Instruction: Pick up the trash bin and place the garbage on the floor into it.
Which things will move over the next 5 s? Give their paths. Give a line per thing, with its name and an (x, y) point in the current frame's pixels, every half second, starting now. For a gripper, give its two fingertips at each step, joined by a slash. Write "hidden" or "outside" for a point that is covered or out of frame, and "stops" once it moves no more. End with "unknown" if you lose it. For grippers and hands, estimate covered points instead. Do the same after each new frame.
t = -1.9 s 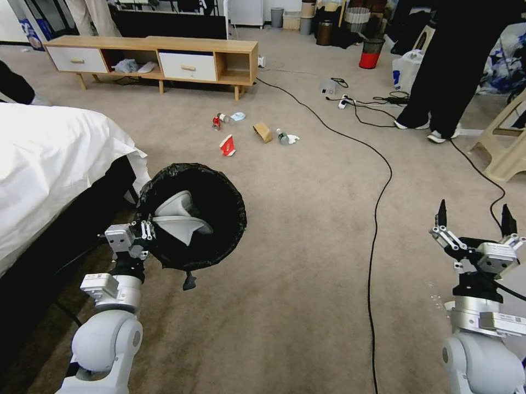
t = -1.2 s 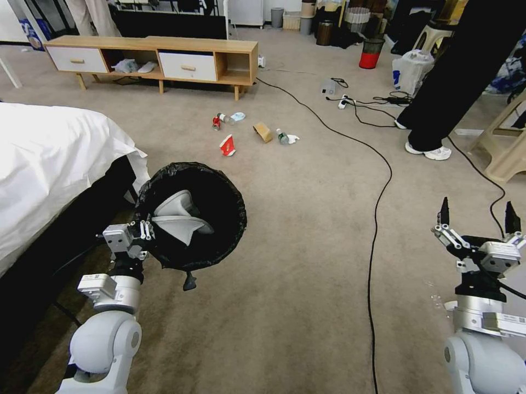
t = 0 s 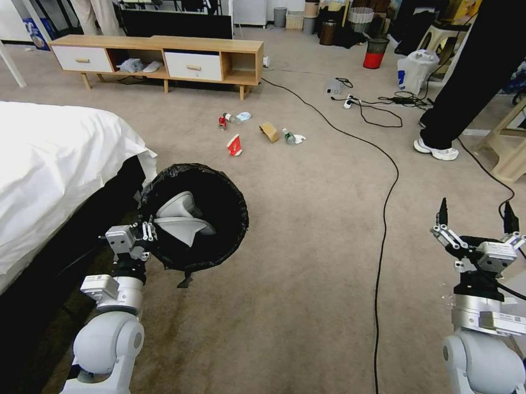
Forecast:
red and white paper bag: (234, 146) (235, 146) (236, 146) (236, 146) (236, 146) (236, 147) (237, 148) (237, 150) (236, 151) (235, 154) (235, 159)

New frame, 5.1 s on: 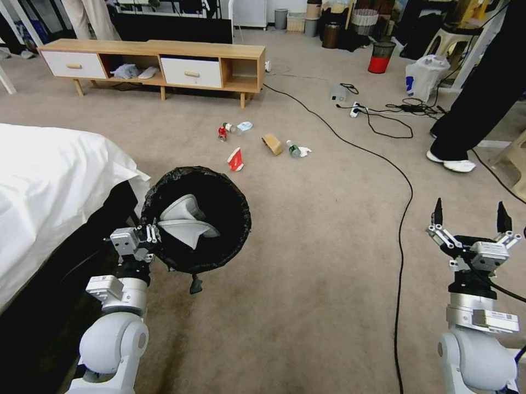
red and white paper bag: (235, 160) (236, 168) (235, 176) (235, 185) (234, 192) hidden hidden hidden hidden (230, 269) (229, 287)

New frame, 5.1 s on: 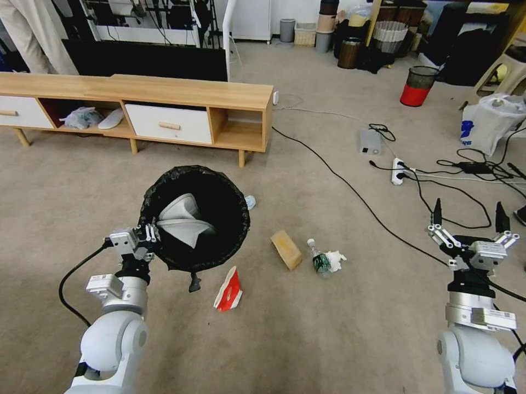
red and white paper bag: (228, 291) (227, 315) (227, 332) (231, 331) (235, 330) (242, 329) (249, 328) (256, 328) (262, 328) (264, 328) (271, 328)

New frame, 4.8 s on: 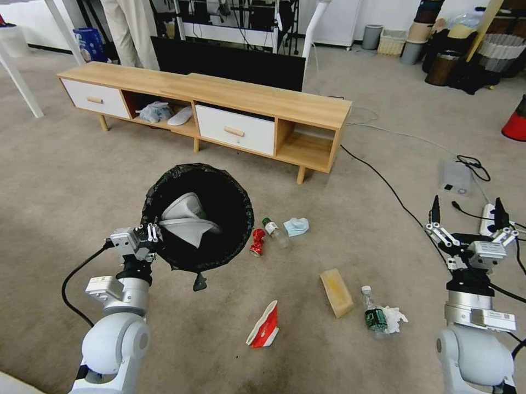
black-lined trash bin: (198, 218) (197, 217) (196, 215) (196, 214) (205, 219) (215, 223) (215, 225) stops
red and white paper bag: (265, 328) (280, 328) stops
robot's left gripper: (152, 209)/(154, 209) (151, 209)/(153, 209) (148, 207)/(150, 207) (150, 206)/(151, 206) (166, 210)/(168, 210) (171, 213)/(172, 213) (171, 214)/(172, 214) stops
robot's right gripper: (498, 203)/(437, 200) (500, 203)/(439, 199) (498, 200)/(439, 198) (491, 168)/(439, 165) (403, 196)/(367, 192) (354, 240)/(324, 238) (325, 268)/(297, 266) (306, 283)/(279, 284) (299, 295)/(271, 296) (311, 298)/(284, 297) (312, 301)/(285, 299)

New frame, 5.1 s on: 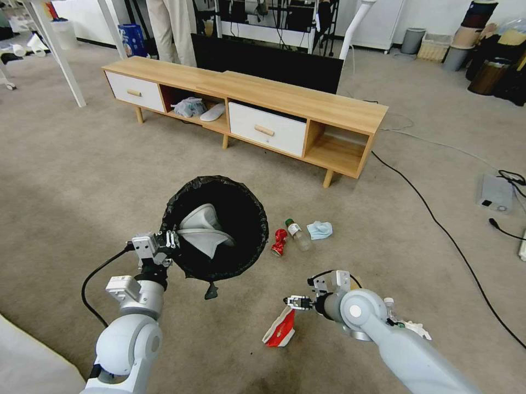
black-lined trash bin: (215, 228) (214, 228) (214, 228) (214, 229) (214, 230) (216, 234) (215, 236) (216, 241) (216, 244) (227, 244) (246, 241)
red and white paper bag: (280, 328) (280, 328) (281, 330) (288, 326) (305, 305) (344, 259) (367, 200) (347, 184) (328, 175) (308, 189) (290, 209)
robot's left gripper: (171, 218)/(173, 218) (171, 218)/(172, 217) (171, 219)/(172, 218) (172, 220)/(173, 219) (171, 219)/(173, 219) (173, 223)/(175, 223) (174, 228)/(175, 228) (175, 232)/(177, 232) (177, 233)/(178, 233) (183, 233)/(185, 233) (210, 225)/(211, 225)
robot's right gripper: (311, 303)/(285, 301) (309, 308)/(283, 306) (293, 307)/(279, 306) (290, 305)/(290, 305) (307, 282)/(307, 282) (356, 240)/(355, 240) (380, 167)/(380, 167) (359, 148)/(359, 148) (341, 151)/(341, 151) (315, 166)/(315, 166) (296, 189)/(296, 189)

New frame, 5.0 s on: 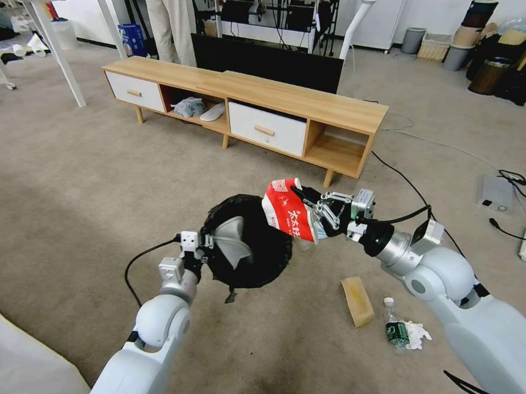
black-lined trash bin: (246, 241) (272, 248) (275, 251) (264, 248) (254, 244) (246, 241) (241, 239) (237, 237) stops
red and white paper bag: (290, 209) (290, 231) (294, 240) (280, 243) (266, 246) (256, 247) (251, 246) (247, 244) stops
robot's left gripper: (210, 225)/(211, 225) (235, 229)/(236, 229) (237, 232)/(239, 233) (239, 234)/(240, 235) (219, 229)/(220, 229) (206, 226)/(207, 226) (199, 223)/(201, 223) (197, 224)/(199, 224) stops
robot's right gripper: (296, 189)/(296, 189) (293, 211)/(293, 211) (297, 205)/(290, 213) (312, 193)/(291, 217) (380, 154)/(345, 173) (422, 191)/(382, 197) (415, 232)/(379, 234) (408, 273)/(375, 272) (415, 295)/(382, 294) (408, 304)/(379, 303) (412, 314)/(385, 312)

